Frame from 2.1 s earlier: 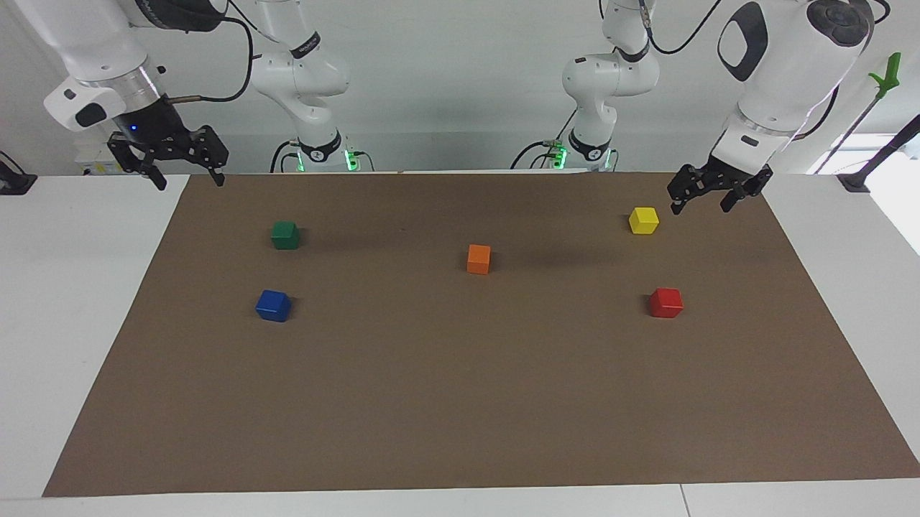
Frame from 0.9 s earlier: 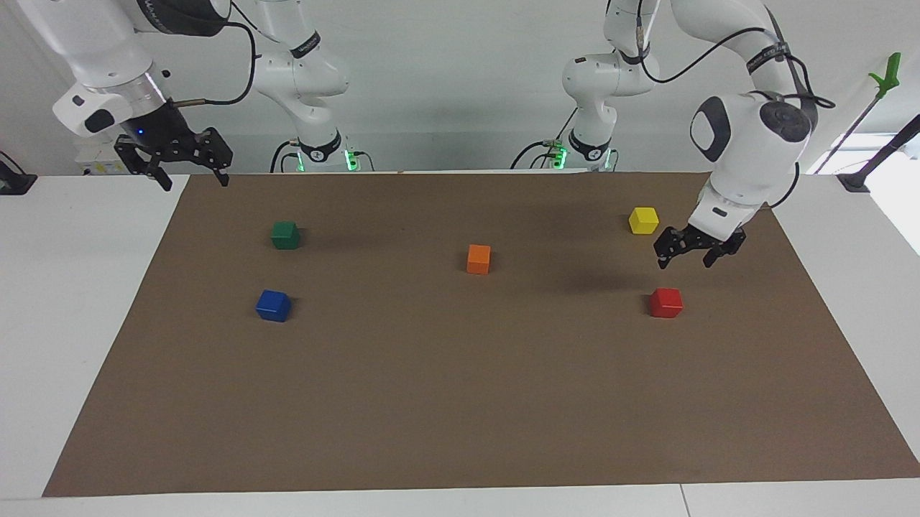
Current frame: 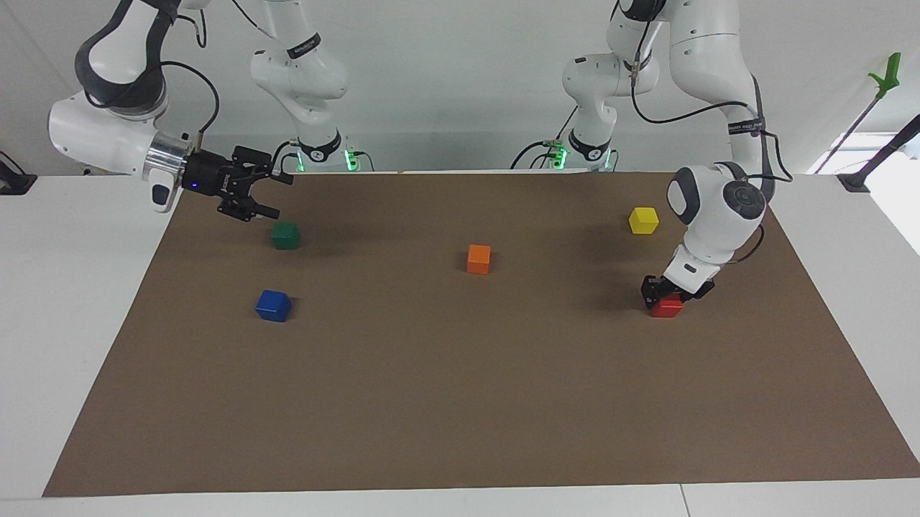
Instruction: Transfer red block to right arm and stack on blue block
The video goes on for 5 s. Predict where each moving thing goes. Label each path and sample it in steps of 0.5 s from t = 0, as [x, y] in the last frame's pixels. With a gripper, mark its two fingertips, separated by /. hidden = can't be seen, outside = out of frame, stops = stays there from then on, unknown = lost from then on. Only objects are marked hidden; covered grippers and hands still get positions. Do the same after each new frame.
red block: [666, 303] [661, 268] [587, 204] [515, 148] [478, 149] [466, 141] [463, 145] [463, 146] [463, 147] stops
robot's left gripper: [650, 305]/[678, 304] [652, 275]/[669, 268] [581, 180]/[594, 171] [510, 161]/[516, 145] [472, 161]/[474, 144] [462, 155]/[463, 137] [458, 158]/[459, 142] [458, 159]/[459, 143] [460, 159]/[461, 143] [519, 171]/[515, 141] [592, 188]/[600, 166]
robot's right gripper: [281, 214]/[294, 182] [329, 187]/[322, 150] [370, 157]/[345, 122] [408, 158]/[376, 129] [445, 154]/[411, 129] [464, 165]/[430, 142] [478, 158]/[443, 135] [480, 153]/[456, 136] [480, 150]/[460, 136] [481, 153]/[462, 139] [483, 158]/[464, 142]

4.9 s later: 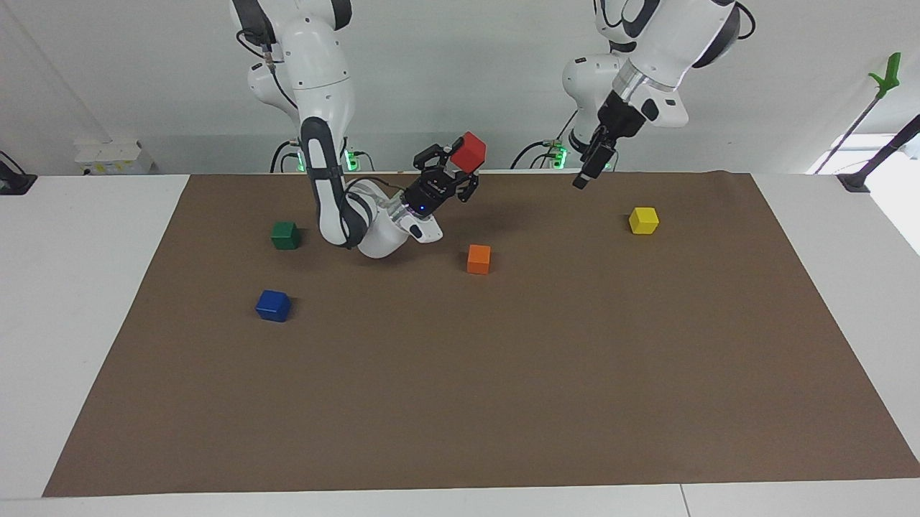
red block: [467, 152] [462, 163] [465, 178] [448, 191] [397, 205] [327, 228] [260, 249] [253, 276] [258, 288] [260, 296] [264, 296]
robot's left gripper: [580, 186]/[587, 163] [653, 183]/[683, 166] [665, 194]/[706, 184] [675, 201]/[717, 192] [672, 208]/[714, 200] [677, 205]/[719, 197] [679, 204]/[721, 195] stops
robot's right gripper: [483, 156]/[464, 141] [476, 172]/[459, 153] [479, 191]/[470, 169] [459, 201]/[461, 178] [399, 215]/[415, 198] [319, 236]/[344, 228] [253, 252]/[278, 251] [245, 281]/[270, 280] [249, 298]/[273, 298] stops

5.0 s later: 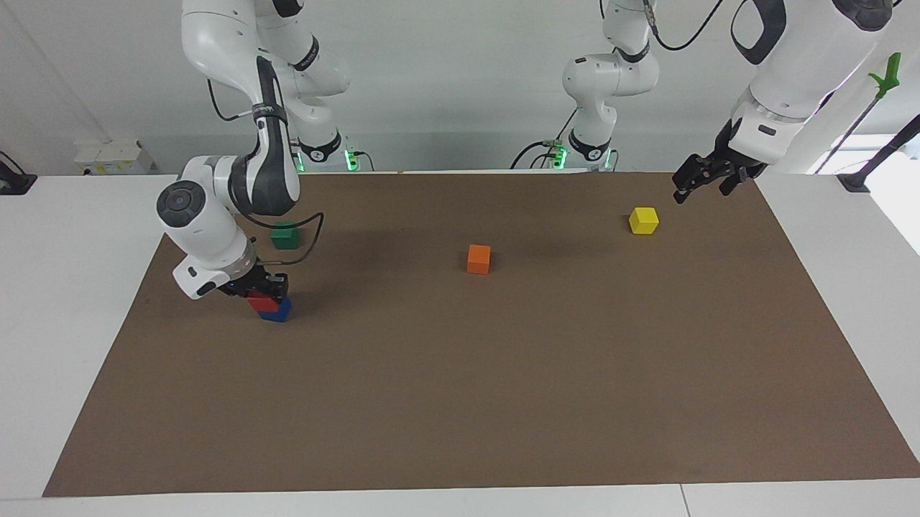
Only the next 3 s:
robot's right gripper: [255, 299]/[279, 300] [248, 298]/[282, 299] [237, 299]/[279, 300] [201, 281]/[251, 278] [186, 200]/[239, 195] [171, 176]/[225, 173] [167, 165]/[221, 161]

